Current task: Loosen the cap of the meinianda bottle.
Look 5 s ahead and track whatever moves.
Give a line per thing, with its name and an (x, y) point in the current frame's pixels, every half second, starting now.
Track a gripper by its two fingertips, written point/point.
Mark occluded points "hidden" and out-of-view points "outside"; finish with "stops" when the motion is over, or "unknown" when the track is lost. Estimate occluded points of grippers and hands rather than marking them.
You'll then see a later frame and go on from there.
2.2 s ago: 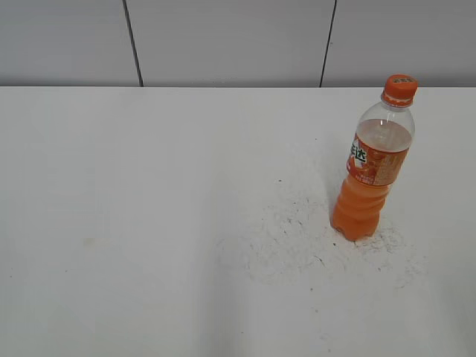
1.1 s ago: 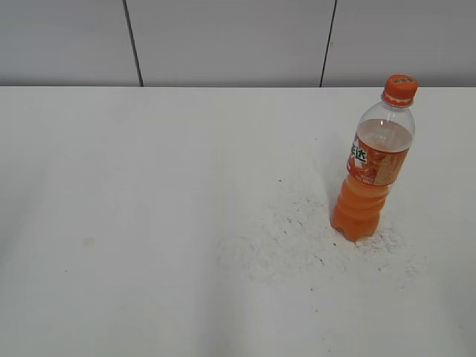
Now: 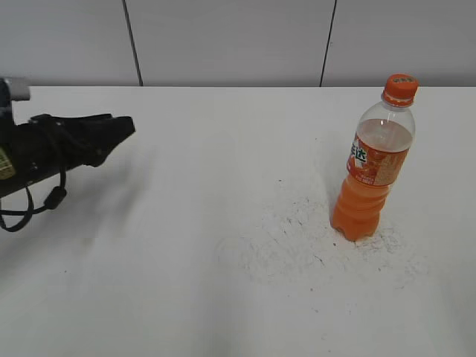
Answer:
orange soda bottle: (374, 164) (374, 164) (374, 164) (374, 164) (375, 164) (380, 164) (388, 164) stops
orange bottle cap: (400, 87) (400, 87) (400, 87) (400, 87) (400, 87) (406, 87) (415, 88) stops
robot's left gripper: (123, 112)/(140, 116) (214, 113)/(222, 128) (292, 159)/(297, 182) (330, 183)/(337, 211) (358, 193)/(364, 222) (372, 192)/(380, 222) (380, 196)/(389, 226) (382, 197)/(391, 227) stops

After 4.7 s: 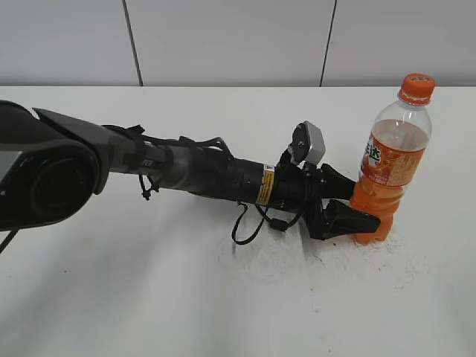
orange bottle cap: (417, 86) (418, 87) (419, 91) (419, 93) (420, 94) (420, 96) stops
robot's left gripper: (383, 197)/(392, 226) (384, 198)/(392, 226) (384, 198)/(393, 229) (386, 198)/(395, 232) (397, 203)/(409, 239) (397, 205)/(408, 235) (398, 210)/(407, 241) stops
robot's right gripper: outside outside outside outside outside outside outside outside outside (428, 73)/(471, 73) (403, 103)/(443, 103)

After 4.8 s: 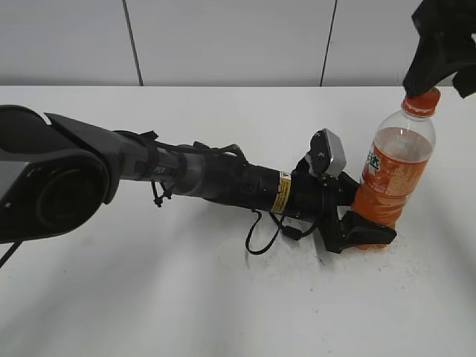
robot's right gripper: (412, 91)/(453, 91) (405, 108)/(436, 107) (412, 111)/(429, 103) (416, 114)/(426, 101) (406, 112)/(437, 103) (404, 100)/(429, 99) (410, 108)/(424, 97) (405, 112)/(429, 97) (399, 102)/(432, 103) (409, 108)/(425, 100) (412, 112)/(419, 97)

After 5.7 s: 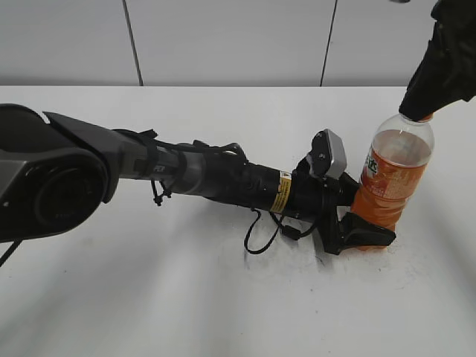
robot's right gripper: (409, 113)/(414, 97) (408, 113)/(415, 97) (399, 98)/(428, 90) (397, 108)/(436, 110) (405, 113)/(423, 107) (406, 119)/(418, 103) (387, 106)/(431, 108) (400, 108)/(425, 108) (409, 117)/(417, 103) (413, 111)/(419, 96) (442, 76)/(457, 65)

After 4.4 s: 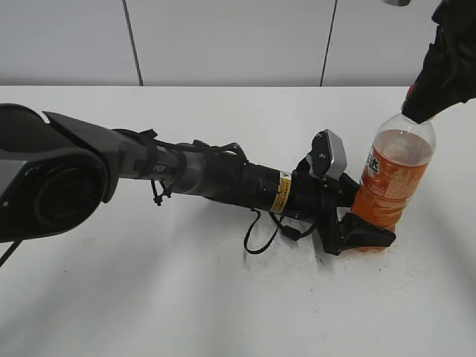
orange bottle cap: (422, 99) hidden hidden hidden hidden hidden (458, 257) stops
robot's left gripper: (398, 214)/(406, 246) (398, 215)/(406, 246) (398, 215)/(406, 246) (398, 215)/(406, 246) (398, 215)/(406, 247) (398, 215)/(406, 247) (398, 215)/(406, 247) (386, 221)/(393, 258) (367, 220)/(370, 255) (346, 179)/(353, 209) (303, 128)/(316, 155)
robot's right gripper: (412, 114)/(418, 99) (419, 97)/(430, 84) outside outside (460, 230)/outside (452, 248)/(473, 249) (448, 247)/outside (446, 248)/outside (446, 249)/outside (451, 235)/outside (462, 236)/outside

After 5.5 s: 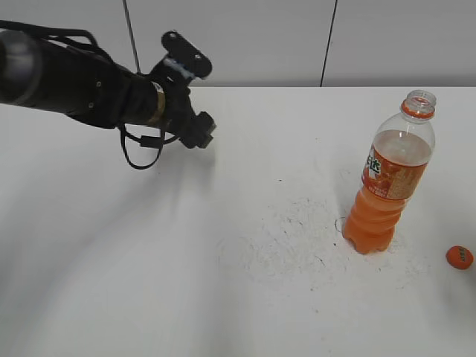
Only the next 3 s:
robot's left gripper: (202, 114)/(227, 137) (118, 121)/(158, 141) (39, 134)/(88, 159) outside outside outside outside

